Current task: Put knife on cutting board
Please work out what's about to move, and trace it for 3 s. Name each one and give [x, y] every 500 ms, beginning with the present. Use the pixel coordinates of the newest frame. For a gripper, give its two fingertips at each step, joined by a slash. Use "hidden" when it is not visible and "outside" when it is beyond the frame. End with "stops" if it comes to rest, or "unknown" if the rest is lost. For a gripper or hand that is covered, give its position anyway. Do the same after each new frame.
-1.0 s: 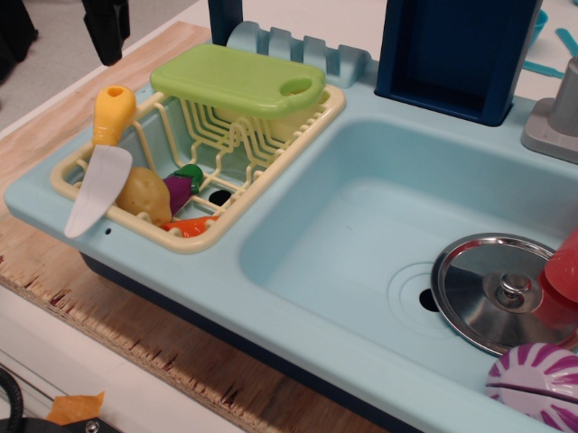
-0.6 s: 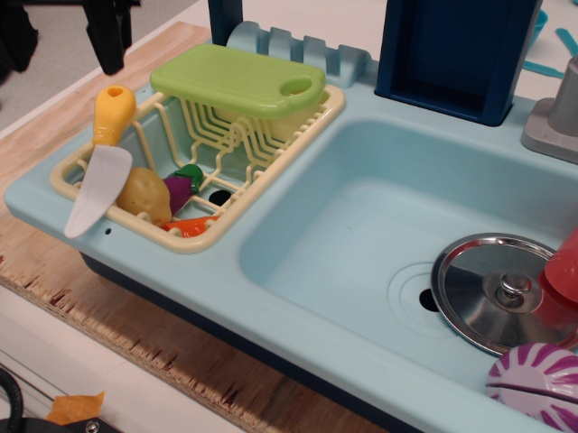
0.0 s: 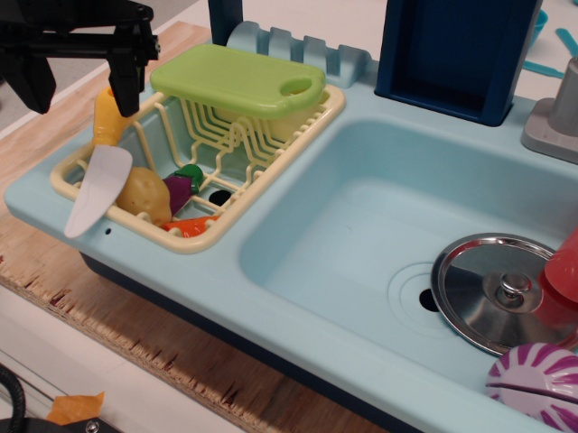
toy knife with yellow handle: [103, 161] [103, 160] [104, 160] [98, 139] [120, 83] [173, 80] [205, 80]
black robot gripper: [42, 112]/[129, 115] [67, 132]/[141, 135] [94, 144]/[132, 146] [89, 123]/[127, 127] [116, 65]/[154, 72] [176, 60]/[206, 72] [211, 64]/[238, 78]

